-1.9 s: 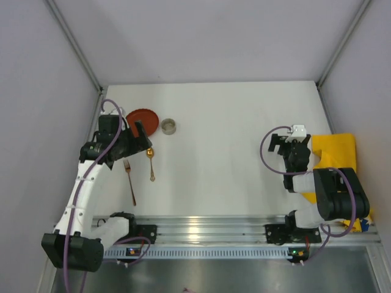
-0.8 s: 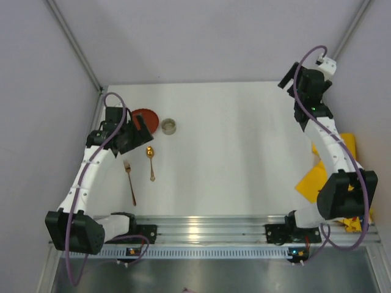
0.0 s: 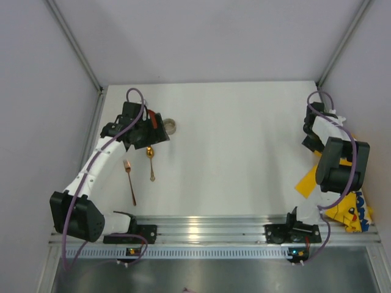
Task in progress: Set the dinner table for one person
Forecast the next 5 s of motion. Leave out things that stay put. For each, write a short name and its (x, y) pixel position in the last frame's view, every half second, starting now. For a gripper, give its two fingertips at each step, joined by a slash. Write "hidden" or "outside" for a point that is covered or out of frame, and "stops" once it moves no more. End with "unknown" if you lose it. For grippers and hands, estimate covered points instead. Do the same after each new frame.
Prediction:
yellow Pikachu placemat: (338, 182) (337, 182) (312, 178) (268, 168) (255, 164) (254, 164) (248, 160) (239, 158) (235, 157) stops
robot's left gripper: (151, 144)/(168, 139) (150, 144)/(168, 139) (145, 145)/(163, 140) (136, 152)/(155, 147) (133, 155)/(153, 149) (146, 136)/(165, 131) (137, 125)/(154, 117) (122, 128)/(139, 119) (116, 136)/(131, 125) (124, 141)/(133, 134) (132, 136)/(132, 136)
robot's right gripper: (316, 151)/(334, 160) (324, 163)/(326, 164) (289, 151)/(289, 151) (215, 146)/(216, 146) (196, 150)/(217, 151) (229, 153)/(249, 155) (213, 147)/(231, 148) (204, 148)/(222, 148) (217, 131)/(238, 130) (239, 144)/(261, 145) (240, 143)/(262, 145)

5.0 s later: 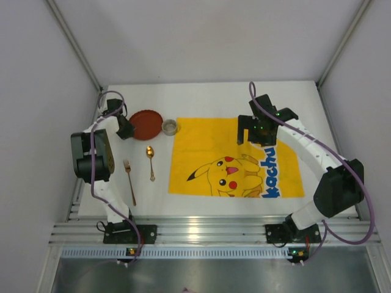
round red plate: (145, 125) (144, 94) (201, 125) (232, 148) (230, 157) stops
small beige cup: (170, 127) (170, 127) hidden hidden (170, 127) (170, 127) (169, 127) (167, 125) (182, 119) (197, 125) (214, 127)
robot's left gripper: (132, 136)/(132, 136) (129, 106)/(129, 106) (212, 127)/(212, 127) (214, 143)/(214, 143) (194, 139)/(209, 139) (146, 120)/(158, 115) (156, 126)/(163, 123) (162, 127)/(162, 127) (178, 121)/(178, 120) (199, 121)/(200, 121) (197, 125)/(202, 125)
robot's right gripper: (240, 143)/(262, 145) (245, 140)/(267, 142) (268, 140)/(291, 146) (270, 151)/(293, 157) (268, 153)/(291, 158) (264, 146)/(287, 151) (263, 147)/(286, 152) (262, 147)/(284, 151) (217, 115)/(235, 120) (208, 117)/(215, 120) (213, 128)/(213, 128)

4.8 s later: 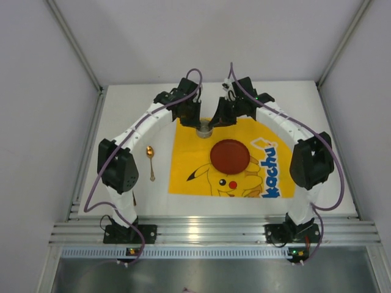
small beige cup: (205, 129) (228, 125) (253, 124) (271, 130) (274, 134) (274, 134) (274, 134) (274, 134) (274, 134) hidden hidden
gold spoon: (151, 162) (151, 162) (151, 162) (151, 162) (151, 162) (151, 162) (154, 160) (167, 147) (196, 117) (203, 119) (224, 130)
robot's left gripper: (198, 126)/(198, 126) (184, 116)/(202, 115) (150, 134)/(167, 131) (146, 160)/(164, 156) (144, 167)/(160, 162) (148, 170)/(159, 167) (156, 164)/(157, 164) (164, 149)/(164, 149) (198, 121)/(198, 121) (206, 124)/(206, 124) (194, 127)/(206, 125)
robot's right gripper: (211, 126)/(211, 126) (221, 130)/(222, 130) (270, 122)/(270, 122) (280, 133)/(281, 133) (275, 127)/(292, 133) (273, 122)/(291, 130) (272, 131)/(290, 137) (230, 131)/(247, 134) (207, 131)/(218, 133) (202, 133)/(207, 133) (211, 136)/(211, 136)

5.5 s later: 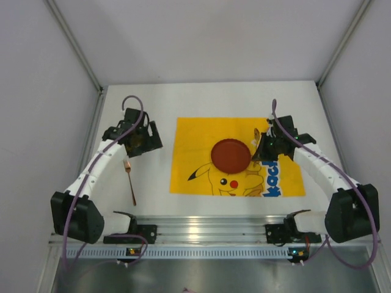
gold spoon: (256, 147) (260, 164) stops
copper fork: (130, 181) (130, 181) (130, 181) (132, 181) (136, 179) (155, 170) (189, 152) stops
robot's left gripper: (142, 153)/(161, 146) (123, 165)/(140, 156) (118, 172)/(132, 165) (127, 177)/(134, 173) (134, 174)/(134, 174) (158, 141)/(158, 141) (192, 145)/(192, 145) (173, 142)/(192, 141) (129, 154)/(149, 152) (130, 144)/(149, 143) (131, 143)/(150, 142)
robot's right gripper: (253, 159)/(253, 159) (258, 172)/(260, 173) (261, 171)/(274, 175) (262, 166)/(276, 170) (263, 165)/(276, 168) (262, 151)/(282, 156) (263, 152)/(285, 157) (260, 152)/(281, 157) (258, 138)/(278, 145) (250, 143)/(269, 147) (253, 141)/(273, 143)

